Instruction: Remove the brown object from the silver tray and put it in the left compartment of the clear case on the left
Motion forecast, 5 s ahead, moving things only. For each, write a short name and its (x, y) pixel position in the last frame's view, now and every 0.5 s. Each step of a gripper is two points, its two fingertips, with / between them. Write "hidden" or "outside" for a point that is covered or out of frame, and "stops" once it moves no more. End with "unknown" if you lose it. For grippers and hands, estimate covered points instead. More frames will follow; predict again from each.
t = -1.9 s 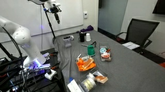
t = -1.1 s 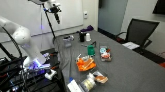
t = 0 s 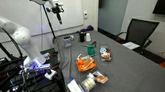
gripper: (62, 24)/(61, 23) (67, 25)/(64, 24) (71, 30)/(67, 28) (72, 31)/(68, 29) (74, 33)/(69, 31) (83, 40)/(77, 38) (89, 47)/(83, 44) (93, 53)/(86, 49) (93, 58)/(86, 55) stops

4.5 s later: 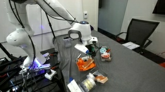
brown rectangular block: (88, 63) (88, 63) (88, 63) (88, 63) (88, 63) (88, 63) (88, 64) (88, 64) (88, 63) (86, 60) (84, 59)
gripper: (93, 58)/(87, 55) (93, 58)/(87, 55) (93, 61)/(88, 57) (93, 62)/(88, 59) (93, 63)/(89, 60) (93, 63)/(89, 60) (93, 64)/(89, 61) (93, 64)/(90, 62) (94, 63)/(90, 60) (92, 60)/(88, 58) (89, 59)/(86, 57)

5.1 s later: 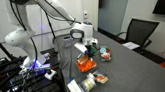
brown rectangular block: (84, 59) (88, 55) (92, 51) (96, 47) (99, 42) (101, 41) (102, 43) (104, 44) (105, 46) stops
orange rubber glove: (88, 64) (91, 60) (94, 57) (97, 54) (99, 54) stops
gripper: (89, 59)/(86, 57) (89, 59)/(86, 57) (94, 54)/(90, 51) (100, 47)/(97, 44) (103, 43)/(100, 40) (105, 40)/(102, 37) (108, 42)/(106, 39) (107, 45)/(106, 42) (108, 47)/(107, 43) (108, 48)/(107, 43) (105, 50)/(103, 44)

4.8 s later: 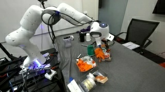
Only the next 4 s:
orange rubber glove: (100, 54) (100, 54) (100, 54) (100, 54) (99, 55) (98, 56) (97, 57) (92, 61) (89, 65)
gripper: (107, 48)/(105, 43) (102, 51)/(100, 46) (99, 52)/(98, 47) (100, 53)/(100, 49) (100, 54)/(100, 52) (100, 54)/(100, 54) (97, 54)/(97, 54) (91, 59)/(91, 59) (86, 63)/(86, 63)

